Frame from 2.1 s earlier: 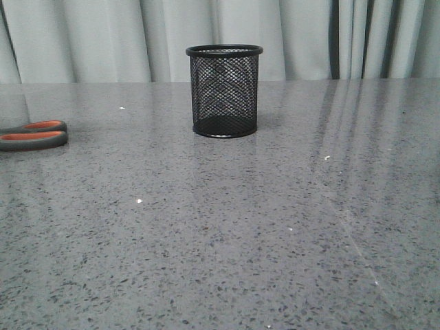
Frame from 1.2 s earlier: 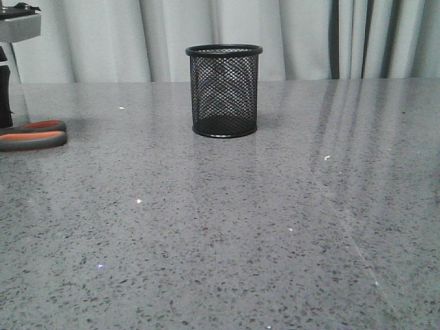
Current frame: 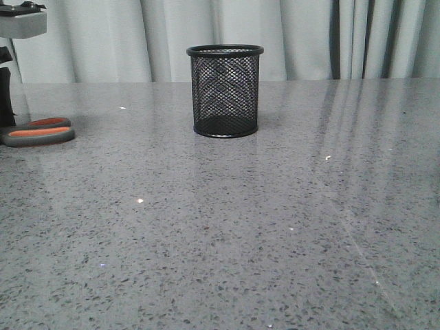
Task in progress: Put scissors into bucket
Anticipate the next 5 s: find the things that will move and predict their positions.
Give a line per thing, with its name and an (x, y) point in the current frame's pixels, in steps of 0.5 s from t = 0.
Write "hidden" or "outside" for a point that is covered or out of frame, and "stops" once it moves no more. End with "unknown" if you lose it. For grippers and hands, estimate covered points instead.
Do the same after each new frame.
grey and orange scissors: (21, 133) (19, 110) (14, 16) hidden hidden hidden hidden hidden hidden (242, 1) (259, 8)

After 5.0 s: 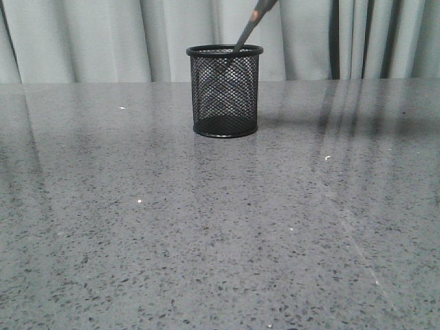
grey and orange scissors: (259, 8) (255, 33) (250, 38) (246, 42) stops

